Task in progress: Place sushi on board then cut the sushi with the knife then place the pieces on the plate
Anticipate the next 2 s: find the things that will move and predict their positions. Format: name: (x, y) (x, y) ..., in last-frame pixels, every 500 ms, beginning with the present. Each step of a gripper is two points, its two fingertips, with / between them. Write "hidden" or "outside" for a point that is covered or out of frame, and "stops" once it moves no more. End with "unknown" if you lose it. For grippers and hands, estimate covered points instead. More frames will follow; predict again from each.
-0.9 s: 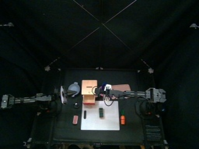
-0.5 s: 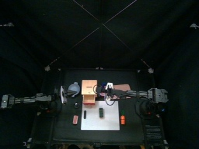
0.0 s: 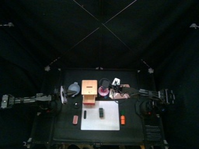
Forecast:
red plastic knife: (105, 91) (104, 95) (104, 97) stops
left gripper: (76, 92)/(76, 93) (85, 92)/(84, 97) (92, 92)/(92, 100) (96, 94)/(96, 101) (97, 97)/(97, 99)
right gripper: (107, 90)/(107, 89) (109, 95)/(109, 93) (110, 97)/(110, 96) stops

